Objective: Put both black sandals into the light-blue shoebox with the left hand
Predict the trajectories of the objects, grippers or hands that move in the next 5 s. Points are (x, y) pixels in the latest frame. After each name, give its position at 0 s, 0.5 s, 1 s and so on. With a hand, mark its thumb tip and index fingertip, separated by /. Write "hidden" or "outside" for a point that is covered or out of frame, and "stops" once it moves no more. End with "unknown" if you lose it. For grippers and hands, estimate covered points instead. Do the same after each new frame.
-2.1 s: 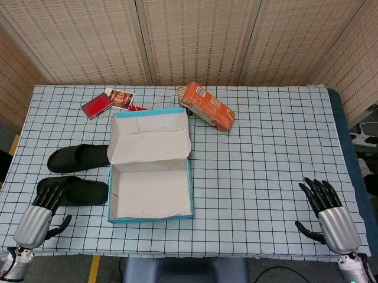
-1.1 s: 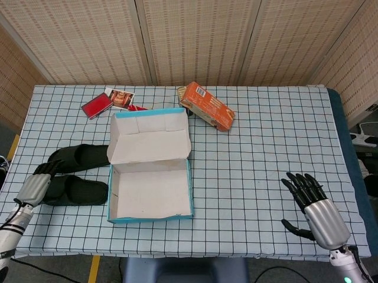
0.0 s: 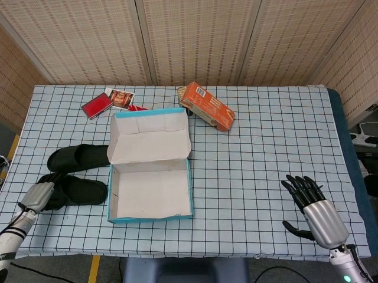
black sandal: (72, 190) (70, 190) (63, 180) (58, 159) (123, 169) (152, 180) (164, 177) (165, 181) (165, 182) (160, 181) (151, 177)
left robot hand: (61, 206)/(67, 173) (63, 200)/(66, 175) (54, 193)/(57, 167) (46, 176)/(47, 143) (107, 184)/(113, 150) (137, 189)/(145, 162) (145, 187)/(155, 158) (148, 190)/(158, 162) (147, 192)/(157, 163) (145, 191)/(154, 163) (141, 187)/(147, 160)
right robot hand: (283, 222)/(282, 181) (282, 223)/(279, 183) (282, 223)/(279, 183) (281, 222)/(278, 181) (273, 206)/(272, 165) (276, 203)/(276, 162) (280, 204)/(280, 163) (281, 204)/(280, 163) (281, 204)/(280, 163) (280, 205)/(279, 164) (280, 208)/(278, 167)

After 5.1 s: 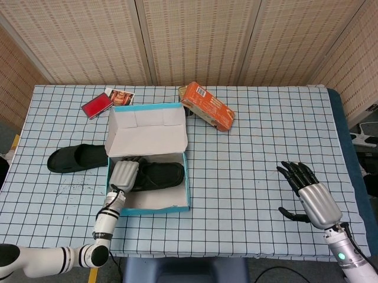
black sandal: (149, 176) (156, 179) (159, 178) stops
black sandal: (81, 158) (81, 158) (81, 158) (81, 158) (81, 158) (81, 158) (80, 157) (77, 155) (74, 155) (70, 151) (65, 144)
left robot hand: (140, 186)/(146, 160) (148, 189)/(154, 163) (149, 187)/(157, 155) (139, 181)/(147, 146) (100, 169)/(101, 139) (80, 174)/(81, 145) (76, 174)/(76, 146) (73, 173)/(71, 147) (71, 171)/(68, 149) (67, 168)/(63, 145) (63, 162)/(58, 138)
right robot hand: (279, 208)/(278, 167) (280, 210)/(277, 169) (280, 210)/(277, 170) (279, 210)/(277, 170) (276, 210)/(273, 168) (272, 215)/(267, 173) (271, 217)/(266, 175) (271, 218)/(264, 176) (270, 219)/(263, 178) (269, 220)/(262, 179) (268, 221)/(261, 179)

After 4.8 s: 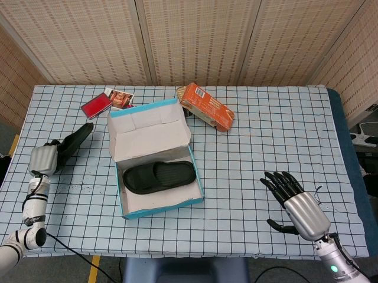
black sandal: (159, 177) (159, 177) (159, 177) (159, 177) (159, 177) (159, 177) (157, 177) (155, 173) (154, 171) (149, 167) (149, 166)
black sandal: (67, 148) (63, 138) (94, 145) (122, 155) (146, 177) (159, 188) (160, 195) (159, 196) (159, 195) (155, 192) (158, 190)
light-blue shoebox: (153, 159) (153, 159) (153, 159) (153, 159) (153, 159) (153, 159) (152, 159) (150, 156) (148, 153) (144, 150) (142, 149)
red and yellow packet: (136, 109) (136, 109) (136, 109) (136, 109) (136, 109) (136, 109) (136, 109) hidden hidden hidden (133, 94)
left robot hand: (64, 165)/(60, 142) (61, 157)/(56, 133) (89, 163)/(88, 136) (112, 173)/(114, 144) (133, 189)/(140, 163) (143, 199)/(150, 174) (147, 204)/(153, 182) (145, 209)/(156, 187) (144, 209)/(157, 189) (143, 203)/(157, 186) (145, 201)/(160, 182)
right robot hand: (268, 221)/(260, 179) (268, 221)/(261, 180) (268, 218)/(262, 177) (275, 217)/(269, 176) (277, 215)/(271, 174) (274, 214)/(269, 173) (274, 214)/(269, 173) (275, 215)/(270, 174) (275, 216)/(269, 176) stops

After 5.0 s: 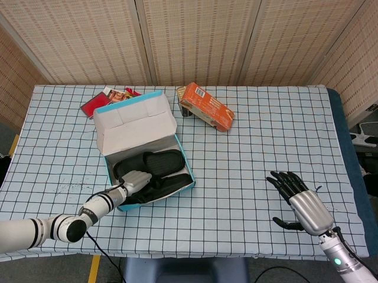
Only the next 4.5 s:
black sandal: (149, 166) (157, 169) (162, 170) (162, 170) (162, 170) (162, 170) (158, 167) (150, 165) stops
black sandal: (158, 190) (164, 191) (169, 193) (169, 193) (169, 193) (169, 193) (167, 190) (162, 187) stops
light-blue shoebox: (142, 149) (149, 152) (154, 154) (154, 154) (154, 154) (153, 154) (149, 152) (139, 150) stops
red and yellow packet: (133, 94) (133, 95) (132, 98) (132, 98) (132, 98) (132, 98) (130, 96) (126, 87) stops
left robot hand: (145, 201)/(160, 182) (145, 200)/(167, 167) (142, 198)/(166, 163) (152, 195)/(170, 159) (159, 196)/(176, 159) (164, 195)/(179, 162) (164, 193)/(179, 162) (161, 191)/(173, 163) (161, 189)/(174, 154) (118, 189)/(122, 157)

